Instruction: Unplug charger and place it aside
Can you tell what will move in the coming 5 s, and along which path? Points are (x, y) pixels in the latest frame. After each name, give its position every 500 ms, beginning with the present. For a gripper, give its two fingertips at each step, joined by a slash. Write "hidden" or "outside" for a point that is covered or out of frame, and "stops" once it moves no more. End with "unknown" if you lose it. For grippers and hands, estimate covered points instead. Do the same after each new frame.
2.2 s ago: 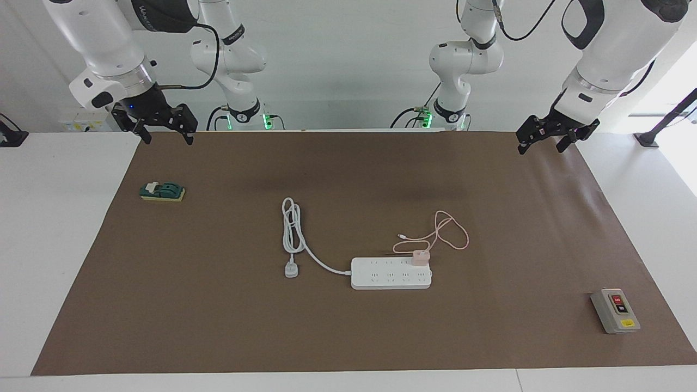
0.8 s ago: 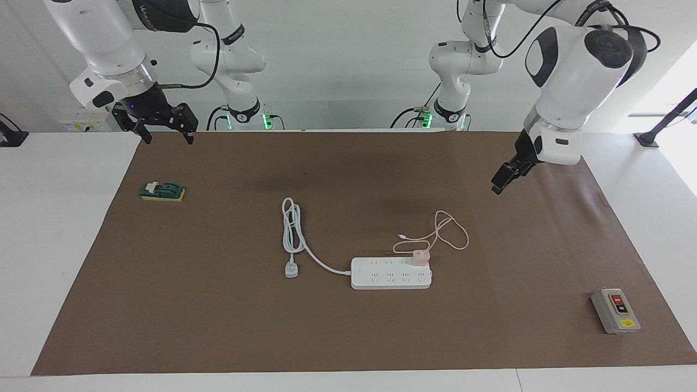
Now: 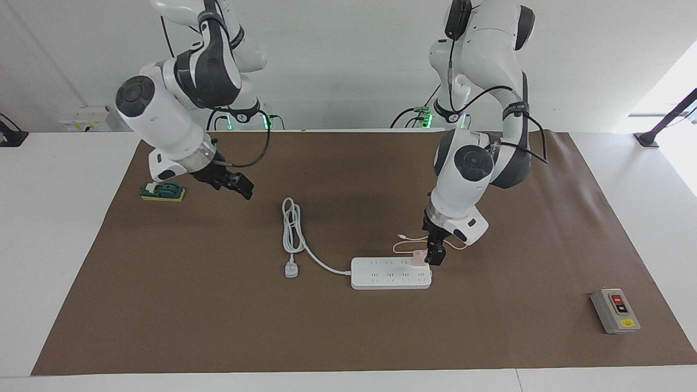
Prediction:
pink charger: (420, 257) (420, 257) (420, 257) (420, 257) (420, 257) (420, 257) (420, 257) (421, 256) (432, 250) (459, 236) (490, 219)
robot's left gripper: (432, 260)/(429, 231) (424, 268)/(420, 239) (425, 269)/(421, 239) (424, 271)/(420, 244) (422, 264)/(421, 255) (422, 265)/(421, 255) (422, 265)/(421, 255) (422, 264)/(421, 255) (439, 255)/(438, 245) (452, 240)/(456, 232) (492, 215)/(500, 210)
robot's right gripper: (220, 187)/(248, 196) (293, 209)/(310, 228) (340, 221)/(350, 246) (354, 242)/(359, 271) (357, 254)/(362, 283) (355, 258)/(361, 287) stops

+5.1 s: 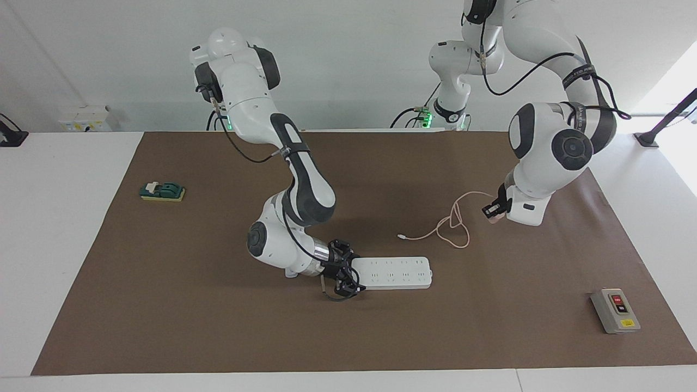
pink charger: (495, 216) (522, 215) (533, 218) (532, 214) (527, 210) stops
robot's left gripper: (496, 212)/(505, 208) (517, 216)/(526, 214) (534, 211)/(559, 206) (558, 199)/(586, 192) (575, 172)/(604, 163) (556, 158)/(585, 148) (550, 163)/(581, 155) (529, 168)/(562, 162) (510, 161)/(544, 158) (506, 147)/(541, 146) (506, 146)/(541, 145)
robot's right gripper: (357, 260)/(362, 287) (356, 259)/(361, 287) (336, 255)/(339, 284) (278, 236)/(290, 262) (200, 219)/(229, 229) (147, 190)/(187, 189) (137, 154)/(179, 152) (139, 146)/(180, 144) (142, 148)/(182, 147) (135, 153)/(176, 153) (137, 152)/(177, 152)

